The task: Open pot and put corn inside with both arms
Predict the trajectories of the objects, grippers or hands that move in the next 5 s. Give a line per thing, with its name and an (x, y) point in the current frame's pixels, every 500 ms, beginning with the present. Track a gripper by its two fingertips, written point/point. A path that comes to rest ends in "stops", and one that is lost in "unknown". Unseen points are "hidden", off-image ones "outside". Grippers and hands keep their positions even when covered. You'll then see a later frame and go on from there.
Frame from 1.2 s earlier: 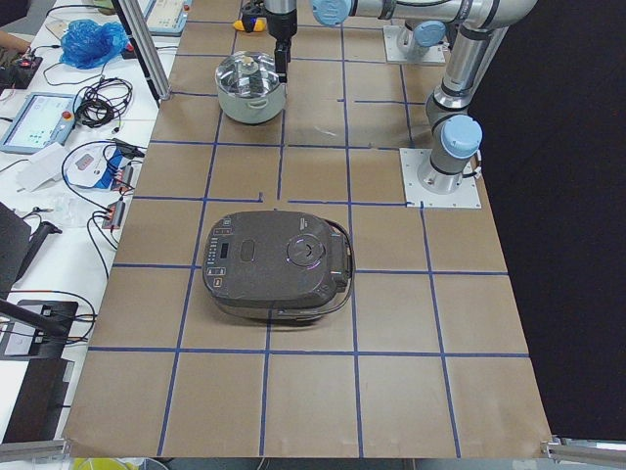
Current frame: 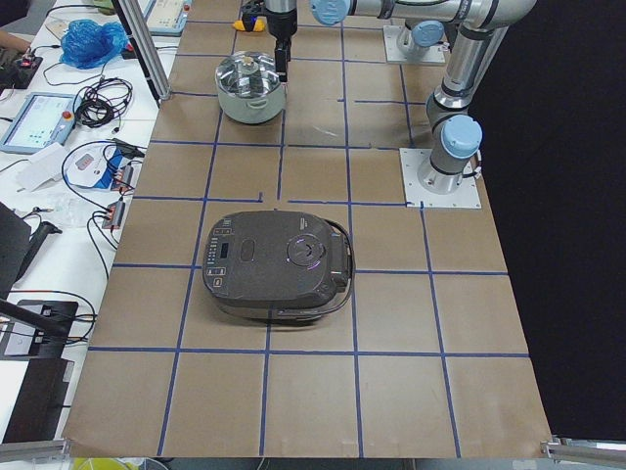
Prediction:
glass pot lid: (249, 73) (249, 73) (249, 73) (249, 73) (249, 73) (249, 73) (248, 73) (241, 70) (232, 91) (221, 144) (232, 158)
yellow corn cob: (248, 25) (248, 25) hidden hidden hidden hidden hidden hidden hidden (239, 74) hidden
left gripper: (249, 31)/(249, 24) outside outside outside outside outside outside outside outside (241, 78)/(241, 71) (246, 84)/(246, 77)
right gripper: (283, 82)/(283, 71) (267, 72)/(268, 62) (255, 71)/(257, 61) (244, 70)/(246, 60) (236, 70)/(238, 60) (241, 71)/(242, 62) (244, 71)/(245, 63) (238, 67)/(239, 60) (229, 87)/(230, 80) (216, 141)/(217, 133) (226, 154)/(227, 146)

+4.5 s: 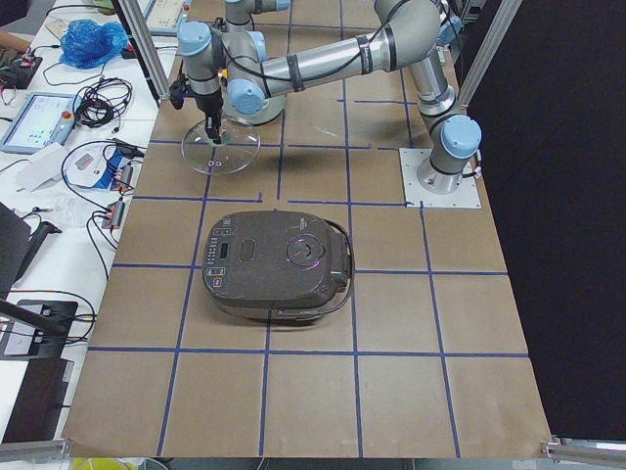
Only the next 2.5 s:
glass pot lid: (220, 146) (232, 158) (242, 167) stops
yellow corn cob: (239, 74) hidden hidden hidden hidden (254, 90)
left gripper: (241, 78)/(241, 71) (246, 85)/(246, 78) (250, 89)/(250, 82) outside outside outside
right gripper: (215, 143)/(216, 135) (226, 155)/(227, 147) (238, 157)/(239, 148) (251, 129)/(253, 120) (264, 102)/(266, 91) (273, 84)/(275, 71)

